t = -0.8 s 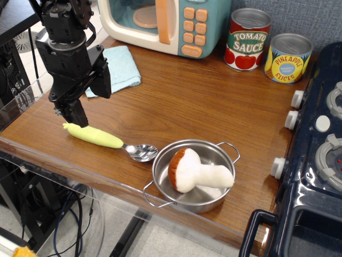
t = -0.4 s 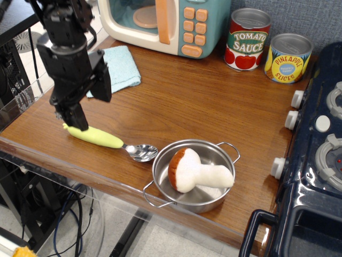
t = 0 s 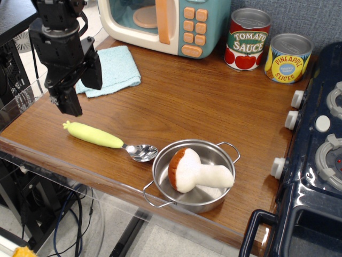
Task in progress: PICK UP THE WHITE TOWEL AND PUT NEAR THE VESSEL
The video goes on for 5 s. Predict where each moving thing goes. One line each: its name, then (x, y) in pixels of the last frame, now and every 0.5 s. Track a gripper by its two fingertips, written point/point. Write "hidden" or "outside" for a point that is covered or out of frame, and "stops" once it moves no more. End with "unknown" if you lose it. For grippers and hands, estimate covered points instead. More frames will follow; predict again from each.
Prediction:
light blue folded towel: (106, 71) (106, 71) (106, 71) (106, 71) (122, 77) (146, 85) (186, 95) (217, 105) (229, 115) (233, 120) (233, 120)
black robot gripper: (76, 115)/(96, 88) (83, 98)/(98, 75) (90, 82)/(101, 61) (93, 80)/(102, 62) (109, 88)/(118, 69) (134, 97)/(143, 75) (171, 107)/(183, 85) (200, 116)/(213, 94) (212, 124)/(227, 102) (214, 111)/(230, 87) (212, 95)/(229, 69)

